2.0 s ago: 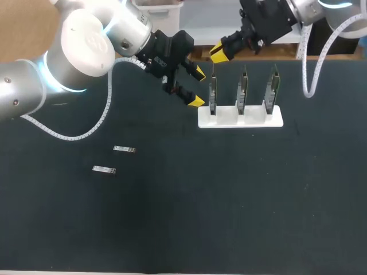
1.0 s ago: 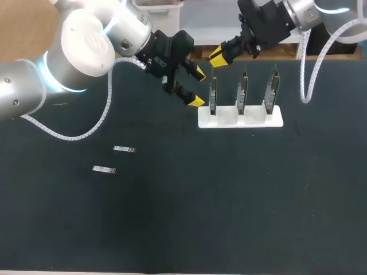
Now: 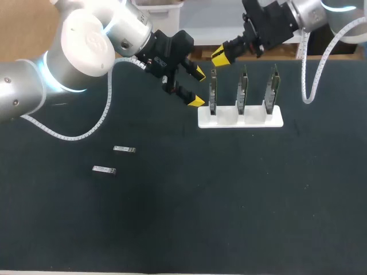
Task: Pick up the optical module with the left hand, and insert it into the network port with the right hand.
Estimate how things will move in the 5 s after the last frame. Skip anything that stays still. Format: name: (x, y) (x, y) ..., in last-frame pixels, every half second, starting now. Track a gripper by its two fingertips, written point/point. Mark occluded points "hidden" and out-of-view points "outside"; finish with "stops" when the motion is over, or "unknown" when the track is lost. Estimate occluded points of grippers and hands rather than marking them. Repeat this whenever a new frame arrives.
robot's right gripper: (214, 63)/(214, 60) (213, 67)/(213, 67) (210, 71)/(210, 70) (210, 71)/(210, 71) (210, 60)/(210, 60) (235, 60)/(235, 60) (249, 63)/(249, 63) (258, 64)/(258, 64) (261, 65)/(261, 65) (262, 68)/(261, 66) (265, 75)/(259, 59)

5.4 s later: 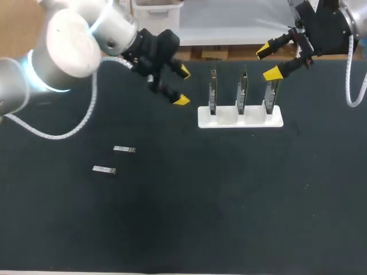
robot's left gripper: (188, 77)/(187, 101) (140, 87)/(134, 113) (113, 92)/(109, 118) (111, 102)/(106, 129) (114, 115)/(109, 143) (117, 124)/(112, 152) (121, 130)/(116, 158) (122, 132)/(118, 161) (121, 133)/(117, 161) (122, 136)/(117, 163) (120, 147)/(119, 153)

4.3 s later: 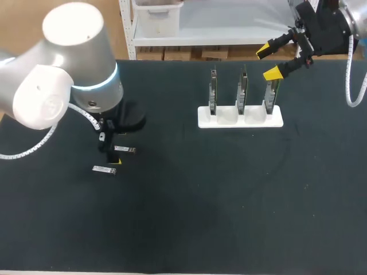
small silver optical module: (124, 149) (124, 149) (131, 135) (154, 91) (186, 33) (209, 38) (225, 47) (236, 51) (245, 50) (251, 54) (249, 52)
robot's left gripper: (121, 135)/(117, 162) (120, 142)/(117, 157) (124, 144)/(123, 147) (145, 86)/(146, 90) (183, 36)/(184, 39) (211, 43)/(212, 47) (223, 52)/(224, 55) (234, 56)/(235, 59) (244, 56)/(245, 59) (249, 60)/(250, 63) (249, 59)/(250, 61)

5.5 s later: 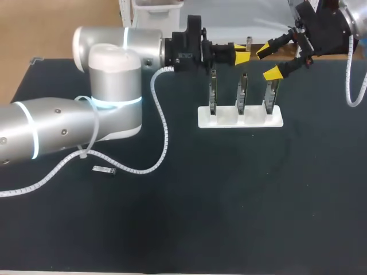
small silver optical module: (248, 49) (248, 52) (248, 54) (249, 56) stops
robot's left gripper: (248, 53)/(248, 56) (248, 57)/(249, 59) (247, 60)/(248, 63) (249, 60)/(250, 63) (249, 61)/(249, 64) stops
robot's right gripper: (265, 77)/(258, 58) (265, 77)/(258, 58) (265, 77)/(258, 58) (265, 77)/(258, 58) (265, 77)/(258, 58) (265, 77)/(258, 58) (265, 77)/(258, 58) (266, 76)/(260, 56) (264, 62)/(258, 42) (256, 61)/(249, 41) (251, 60)/(244, 41)

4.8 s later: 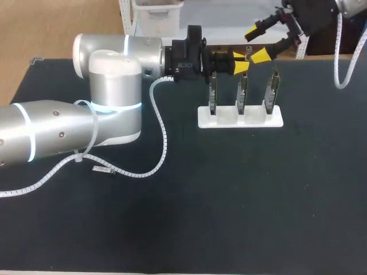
robot's left gripper: (247, 62)/(247, 65) (247, 62)/(247, 65) (247, 62)/(247, 65) (247, 62)/(247, 65) (247, 62)/(247, 65) (246, 61)/(247, 67) (242, 53)/(247, 75) (235, 55)/(241, 77) (235, 61)/(239, 84) (233, 67)/(237, 89) (233, 69)/(238, 91)
robot's right gripper: (252, 59)/(246, 40) (249, 60)/(242, 41) (247, 62)/(241, 43) (249, 64)/(244, 44) (247, 57)/(246, 52) stops

